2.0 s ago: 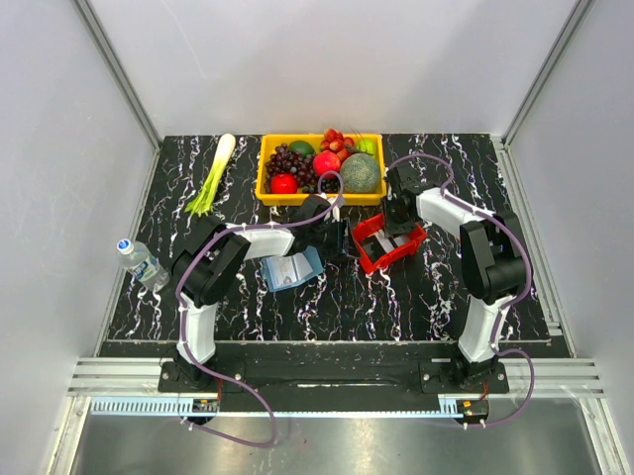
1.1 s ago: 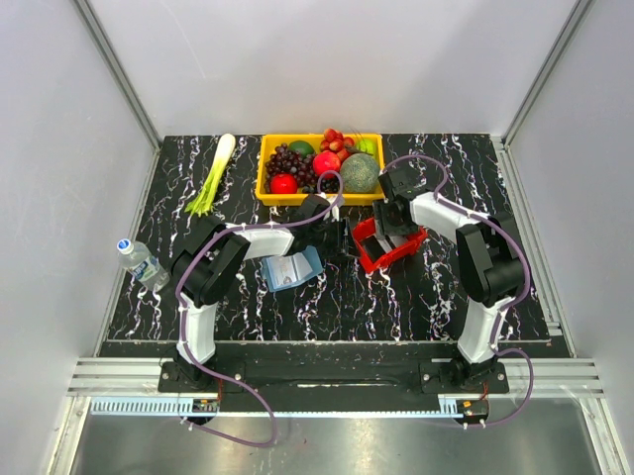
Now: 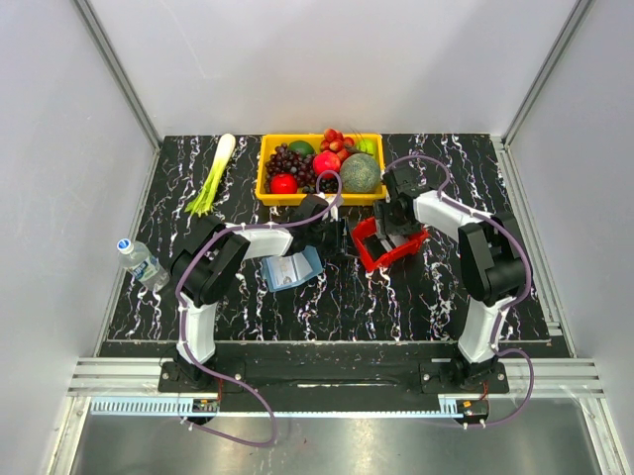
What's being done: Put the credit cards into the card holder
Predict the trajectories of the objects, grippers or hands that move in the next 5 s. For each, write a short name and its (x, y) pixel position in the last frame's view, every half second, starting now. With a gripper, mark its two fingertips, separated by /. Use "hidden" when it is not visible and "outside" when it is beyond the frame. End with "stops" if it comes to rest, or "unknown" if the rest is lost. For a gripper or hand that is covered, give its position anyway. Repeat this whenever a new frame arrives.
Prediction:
robot's right gripper: (383, 238)/(404, 235) (388, 235)/(392, 235) (383, 239)/(384, 239) (385, 236)/(402, 235) (372, 240)/(383, 241) (366, 246)/(371, 246) (373, 234)/(388, 235) (372, 239)/(380, 240) (368, 243)/(370, 243) (378, 227)/(396, 227) (375, 224)/(397, 222)

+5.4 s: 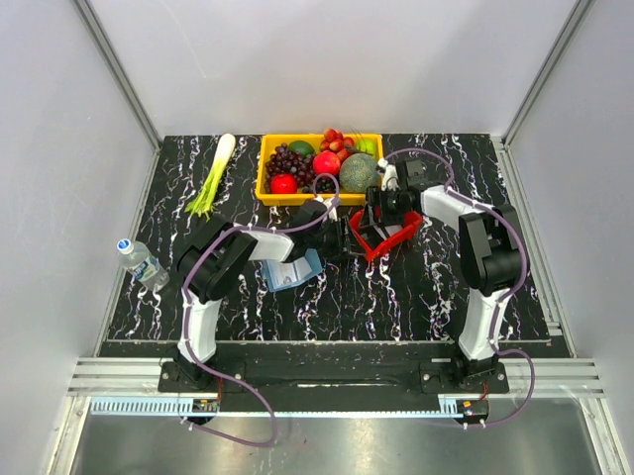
red bin of credit cards: (385, 231) (381, 250) (382, 253) (384, 249) (386, 247) (386, 246) (386, 246) (386, 246) (386, 246) (389, 243) (385, 239)
robot's left gripper: (356, 255)/(365, 252) (353, 272)/(361, 268) (353, 275)/(361, 272) (352, 265)/(360, 262) (350, 262)/(358, 259) (351, 261)/(359, 258) (351, 261)/(359, 258) stops
robot's right gripper: (361, 229)/(377, 228) (365, 251)/(371, 250) (369, 254)/(372, 254) (360, 272)/(360, 272) (369, 249)/(375, 248) (373, 247)/(382, 247) (371, 253)/(374, 253) (374, 248)/(382, 247) (378, 238)/(389, 237) (380, 237)/(402, 233) (383, 235)/(396, 232)

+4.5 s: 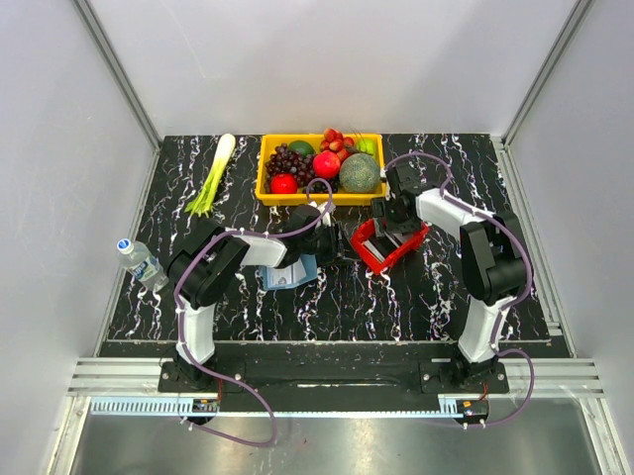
robot's right gripper: (380, 237)/(403, 233) (383, 235)/(394, 233) (365, 248)/(371, 247) (371, 233)/(391, 229) (372, 232)/(389, 230) (364, 243)/(372, 242) (365, 247)/(365, 247) (358, 252)/(369, 253) (366, 242)/(383, 241) (362, 250)/(377, 250) (359, 250)/(363, 251)

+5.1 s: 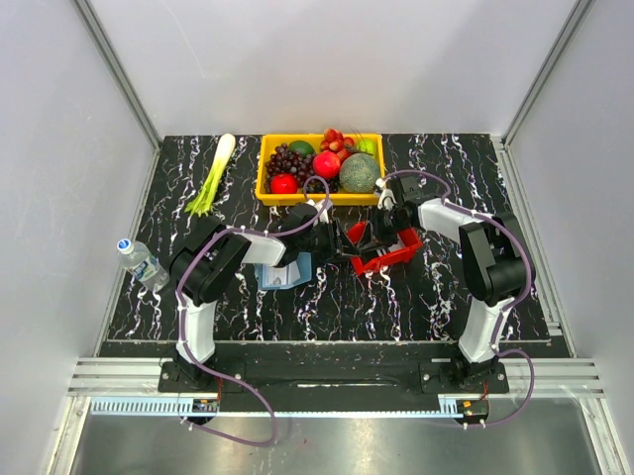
robot's right gripper: (358, 249)/(361, 249) (364, 242)/(380, 244) (361, 248)/(374, 249) (368, 243)/(368, 243) (365, 239)/(365, 239) (377, 236)/(377, 236) (362, 247)/(362, 247) (352, 244)/(359, 244) (350, 240)/(359, 240) (354, 245)/(364, 246) (356, 246)/(358, 246)

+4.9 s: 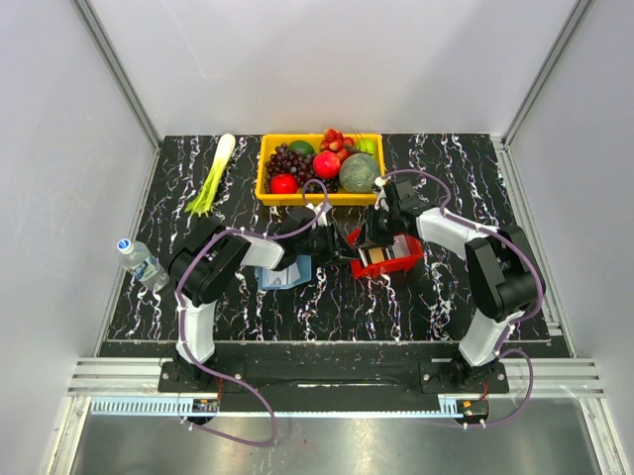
robot's right gripper: (355, 246)/(358, 247) (358, 246)/(358, 246) (353, 246)/(357, 247) (356, 245)/(356, 245) (357, 245)/(357, 245) (353, 244)/(353, 244) (344, 247)/(344, 247) (365, 243)/(379, 245) (365, 249)/(385, 248) (370, 249)/(385, 249) (377, 245)/(381, 245)

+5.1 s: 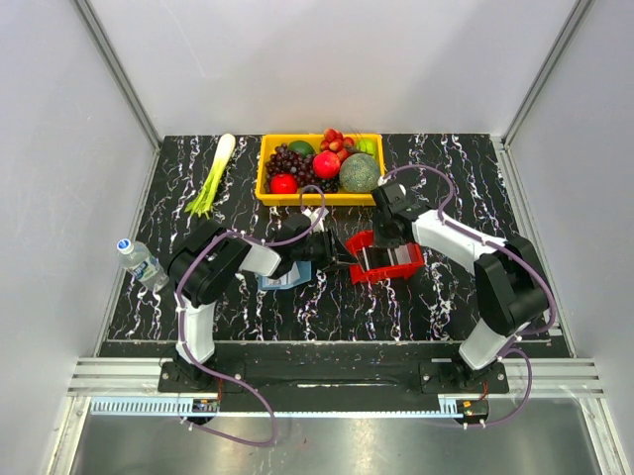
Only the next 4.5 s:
robot's right gripper: (378, 245)/(380, 245) (369, 255)/(388, 254) (371, 254)/(380, 254) (362, 254)/(375, 254) (370, 254)/(373, 254) (362, 256)/(377, 254) (366, 253)/(384, 252) (367, 257)/(384, 256) (368, 256)/(373, 255) (356, 256)/(361, 255)

